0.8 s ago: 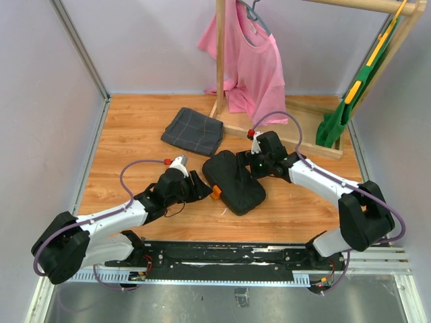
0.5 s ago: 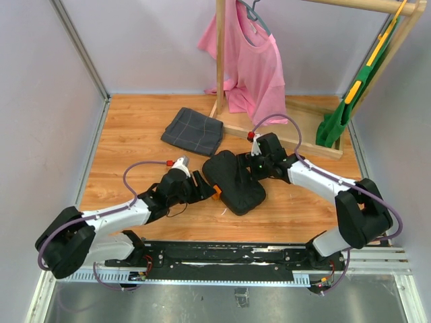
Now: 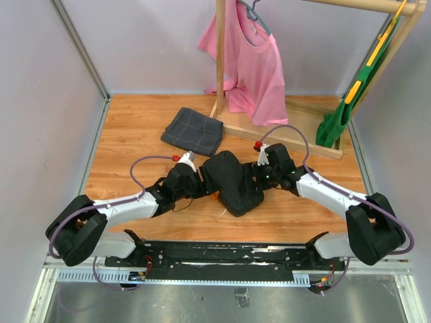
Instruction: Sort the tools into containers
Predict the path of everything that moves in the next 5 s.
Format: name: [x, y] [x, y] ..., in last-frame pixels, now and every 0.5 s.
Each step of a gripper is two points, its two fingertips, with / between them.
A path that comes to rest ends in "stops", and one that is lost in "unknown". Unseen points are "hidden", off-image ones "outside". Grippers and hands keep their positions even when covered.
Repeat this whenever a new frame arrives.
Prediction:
robot's left gripper: [210, 189]/[220, 186] [211, 188]/[223, 186] [208, 187]/[221, 184] [208, 191]/[222, 186] [209, 193]/[223, 187] [211, 193]/[225, 187] [213, 194]/[225, 188] [215, 194]/[226, 188] [213, 193]/[225, 187] [189, 180]/[207, 174] [161, 172]/[184, 166]
robot's right gripper: [239, 189]/[256, 185] [239, 195]/[256, 193] [244, 191]/[262, 188] [244, 191]/[262, 189] [243, 192]/[262, 190] [242, 192]/[260, 190] [239, 193]/[256, 192] [239, 193]/[256, 192] [241, 193]/[258, 191] [252, 179]/[273, 175] [277, 172]/[301, 170]

